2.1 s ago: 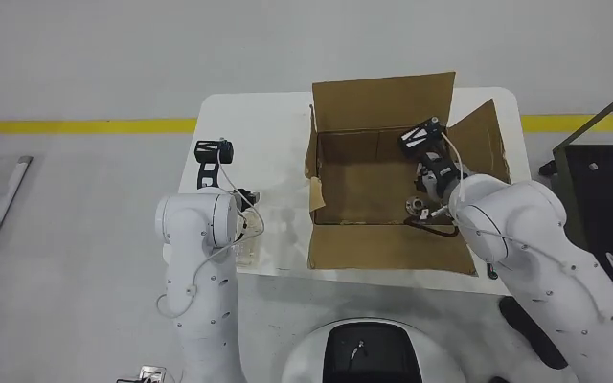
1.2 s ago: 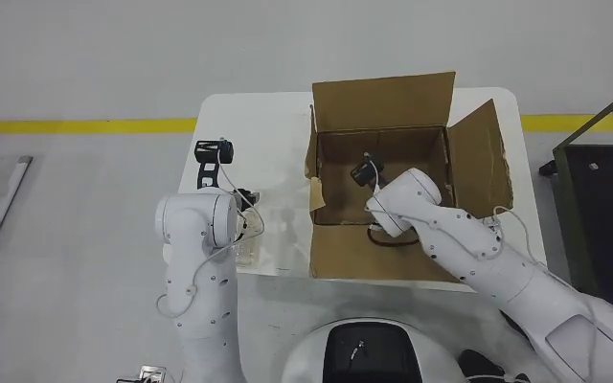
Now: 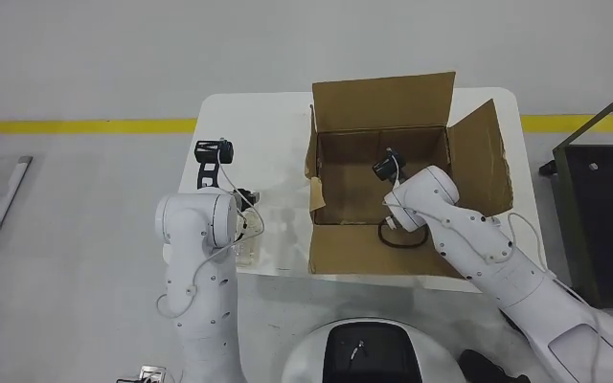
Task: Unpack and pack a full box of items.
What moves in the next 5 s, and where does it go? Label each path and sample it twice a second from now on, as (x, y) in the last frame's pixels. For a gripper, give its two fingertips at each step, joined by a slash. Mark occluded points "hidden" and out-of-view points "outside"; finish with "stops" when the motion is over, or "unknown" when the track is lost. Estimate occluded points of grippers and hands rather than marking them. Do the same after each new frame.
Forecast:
round metal flange: hidden hidden hidden hidden hidden hidden hidden hidden (402, 183) (404, 180) (444, 141)
robot's right gripper: (412, 204)/(435, 189) (407, 209)/(433, 192) (405, 210)/(436, 191) (398, 215)/(429, 194) (385, 210)/(417, 192) (394, 213)/(418, 199) (393, 213)/(416, 200) (397, 210)/(410, 203) (399, 184)/(408, 181) (401, 181)/(409, 177) (433, 121)/(444, 117)

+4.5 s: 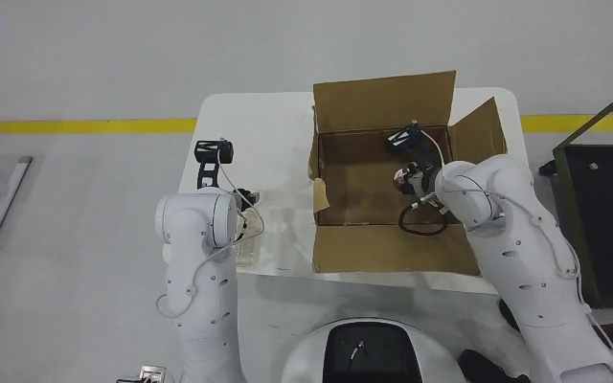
round metal flange: (404, 180) (444, 141) (484, 103) (520, 86) (541, 155) (551, 197) (539, 205) (524, 222) (519, 241) stops
robot's right gripper: (401, 181)/(409, 177) (433, 121)/(444, 117) (448, 114)/(459, 110) (544, 72)/(557, 69) (556, 179)/(567, 176) (554, 197)/(565, 194) (539, 207)/(550, 203) (526, 222)/(536, 218) (517, 244)/(526, 240) (516, 249)/(527, 244) (512, 238)/(538, 227)

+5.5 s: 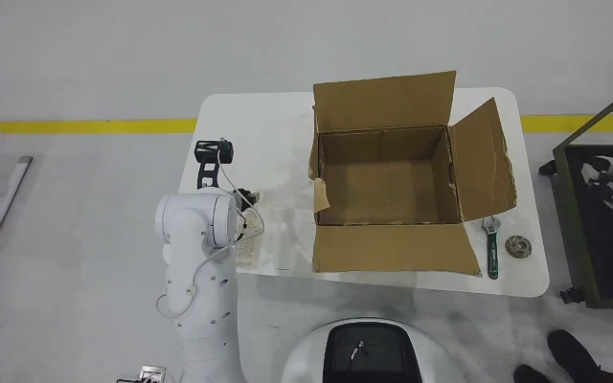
clear plastic water bottle: (246, 235) (246, 235) (246, 235) (246, 235) (246, 235) (246, 235) (248, 234) (252, 231) (249, 202) (245, 167) (248, 140)
robot's left gripper: (200, 195)/(262, 197) (200, 195)/(262, 197) (200, 195)/(262, 197) (200, 195)/(262, 197) (224, 215)/(278, 232) (222, 217)/(275, 233) (223, 235)/(273, 243) (227, 239)/(269, 245) (230, 227)/(253, 228) (231, 157)/(259, 158) (233, 158)/(261, 158)
robot's right gripper: (586, 166)/(586, 166) outside (606, 112)/(607, 112) (577, 112)/(578, 112) (568, 119)/(569, 119) (556, 124)/(556, 124) (554, 125)/(555, 125) (557, 124)/(558, 124) (559, 123)/(559, 123) (559, 122)/(559, 122) (554, 125)/(554, 125)

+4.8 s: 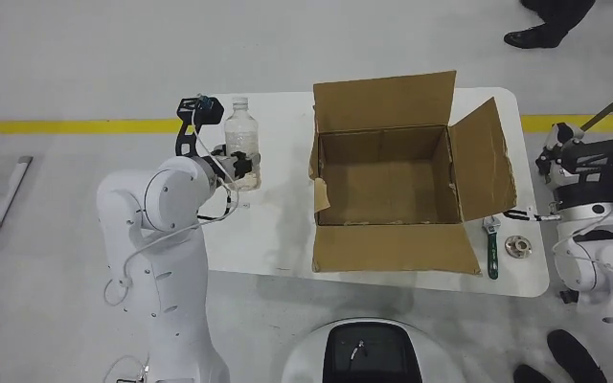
clear plastic water bottle: (242, 146) (289, 109) (360, 77) (385, 104) (395, 134) (382, 158) (373, 173) (367, 182) (363, 192) (369, 196) (376, 196)
robot's left gripper: (231, 157)/(259, 158) (267, 106)/(297, 110) (366, 106)/(396, 110) (367, 106)/(397, 111) (383, 152)/(412, 156) (366, 178)/(392, 177) (365, 185)/(392, 182) (352, 192)/(378, 188) (348, 195)/(385, 189) (346, 187)/(404, 173) (329, 142)/(387, 125)
robot's right gripper: (558, 123)/(559, 123) (555, 124)/(555, 124) (566, 121)/(567, 121) (565, 119)/(566, 119) (564, 121)/(565, 120) (568, 119)/(569, 119) (565, 120)/(566, 120) (566, 120)/(567, 120) (568, 121)/(569, 121) (570, 119)/(571, 119) (532, 136)/(533, 135)

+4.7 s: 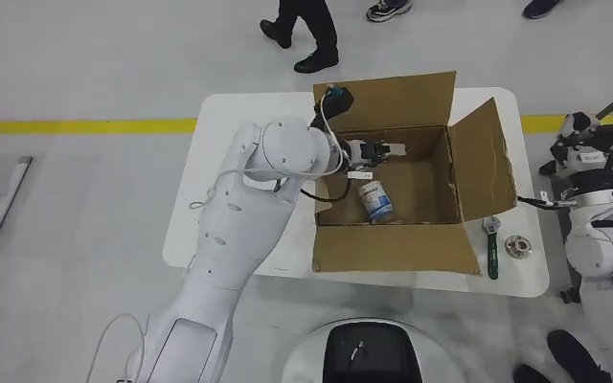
robot's left gripper: (350, 165)/(409, 150) (315, 133)/(375, 118) (307, 134)/(365, 113) stops
robot's right gripper: (572, 114)/(573, 114) (529, 151)/(530, 151) (531, 157)/(531, 157) (531, 211)/(532, 211) (529, 232)/(529, 232) (515, 249)/(518, 249) (486, 253)/(546, 246) (477, 251)/(522, 248) (484, 254)/(517, 252) (484, 256)/(513, 254) (485, 254)/(510, 254)

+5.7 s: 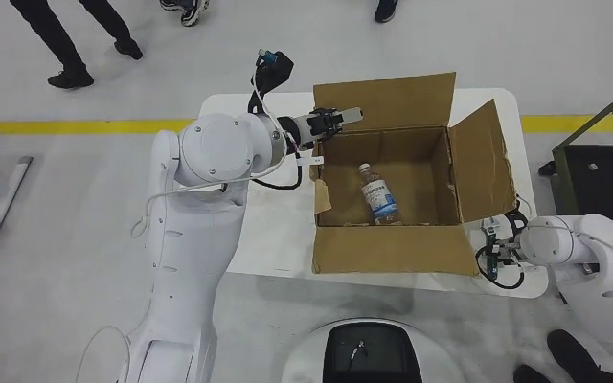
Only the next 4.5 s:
clear plastic water bottle: (379, 196) (379, 196) (379, 195) (379, 195) (379, 195) (379, 195) (379, 195) (379, 195) (379, 195) (364, 198)
green-handled adjustable wrench: (491, 249) (493, 248) (504, 233) (528, 196) (549, 160) (517, 143) (449, 157) (410, 177) (397, 192) (383, 196)
robot's left gripper: (307, 134)/(365, 113) (307, 134)/(365, 113) (307, 134)/(365, 113) (307, 134)/(365, 113) (307, 134)/(365, 113) (307, 134)/(365, 113) (274, 122)/(328, 96) (247, 128)/(299, 97) stops
robot's right gripper: (480, 256)/(506, 256) (484, 256)/(504, 257) (497, 251)/(498, 251) (518, 219)/(519, 219) (544, 170)/(545, 170) (521, 151)/(521, 151) (442, 165)/(443, 165) (408, 186)/(410, 185) (401, 194)/(402, 194) (388, 201)/(389, 201)

